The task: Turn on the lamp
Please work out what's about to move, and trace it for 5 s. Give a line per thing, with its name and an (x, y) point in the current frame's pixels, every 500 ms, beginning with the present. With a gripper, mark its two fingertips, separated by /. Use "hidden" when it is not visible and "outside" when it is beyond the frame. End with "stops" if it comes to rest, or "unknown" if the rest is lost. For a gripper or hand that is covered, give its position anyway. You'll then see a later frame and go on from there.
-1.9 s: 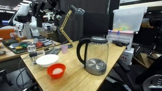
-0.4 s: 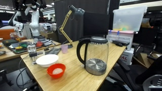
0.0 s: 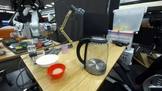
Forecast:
gripper: (40, 18)/(24, 20) (34, 18)/(20, 20) (36, 19)/(23, 20) (36, 19)/(23, 21) (38, 25)/(27, 26) (42, 29)/(32, 29) (42, 29)/(33, 30) (45, 35)/(37, 35) (45, 40)/(39, 40) (43, 43)/(41, 43) (45, 44)/(45, 44)

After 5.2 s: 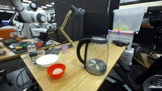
gripper: (45, 44)/(45, 44) (45, 44)/(45, 44) (46, 47)/(46, 47) (47, 48)/(46, 48) (46, 49)/(46, 49) (47, 48)/(47, 48) (48, 47)/(47, 47) (48, 48)/(48, 48) (47, 48)/(47, 48) stops

